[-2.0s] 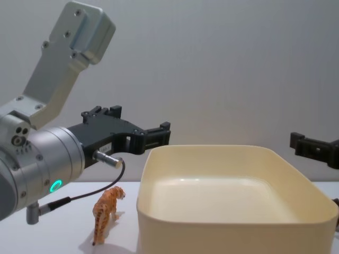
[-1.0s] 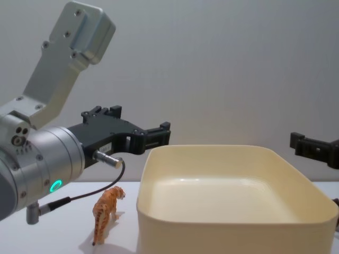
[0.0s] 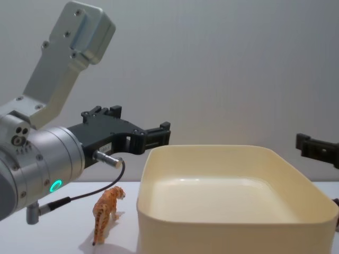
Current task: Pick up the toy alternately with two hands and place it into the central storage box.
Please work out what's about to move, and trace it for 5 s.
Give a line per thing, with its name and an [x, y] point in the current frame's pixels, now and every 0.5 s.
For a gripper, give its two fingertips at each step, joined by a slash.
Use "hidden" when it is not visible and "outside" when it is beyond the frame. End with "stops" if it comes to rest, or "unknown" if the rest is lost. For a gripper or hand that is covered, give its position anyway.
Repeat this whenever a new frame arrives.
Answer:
black toy panther: [338, 215] [338, 215] [338, 215] [338, 215] [338, 214] [338, 213] [338, 198] [336, 149] [322, 122] [273, 142] [254, 195]
right gripper: [300, 141]/[338, 130] [332, 156]/[338, 144] outside outside outside outside outside outside [309, 126]/[323, 121] [264, 139]/[282, 133] [241, 145]/[271, 136]

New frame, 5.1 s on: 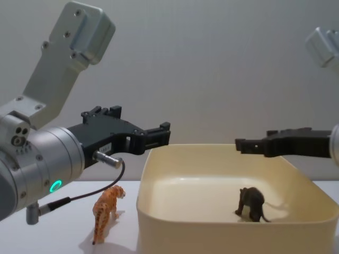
yellow toy sheep: hidden hidden hidden hidden hidden hidden hidden hidden [334, 140] [300, 127] [270, 148]
right gripper: [239, 145]/[271, 136] [282, 139]/[321, 130] [335, 148]/[338, 140] outside outside outside outside outside [333, 150]/[335, 146] [295, 136]/[307, 131] [263, 136]/[283, 130]

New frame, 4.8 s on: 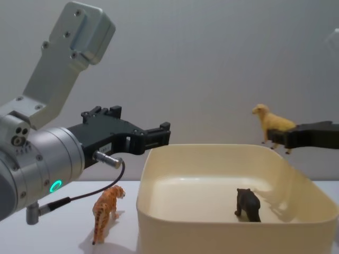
yellow toy sheep: [275, 126] [260, 191] [251, 196] stops
left gripper: [166, 129]/[117, 112] [166, 129]/[117, 112] [166, 129]/[117, 112] [165, 130]/[115, 112] [156, 133]/[107, 117] [136, 142]/[88, 129] [129, 171]/[85, 158] [124, 197]/[83, 184] [122, 209]/[83, 196] [119, 210]/[90, 201] [113, 203]/[95, 197]
right gripper: [271, 134]/[286, 130] [247, 139]/[277, 130] [262, 131]/[299, 122] [284, 130]/[323, 123] [299, 130]/[337, 123] [302, 130]/[338, 123] stops

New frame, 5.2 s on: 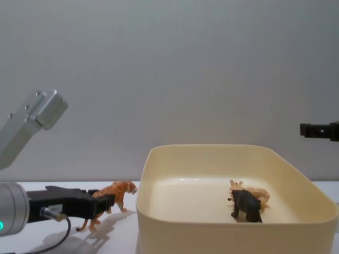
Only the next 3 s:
orange toy tiger: [108, 200] [104, 163] [128, 137] [156, 124] [163, 155] [170, 187] [176, 212]
left gripper: [111, 199]/[96, 195] [108, 164]/[92, 159] [132, 138]/[116, 132] [161, 122]/[145, 114] [185, 133]/[164, 119] [208, 144]/[182, 124] [227, 152]/[198, 129]

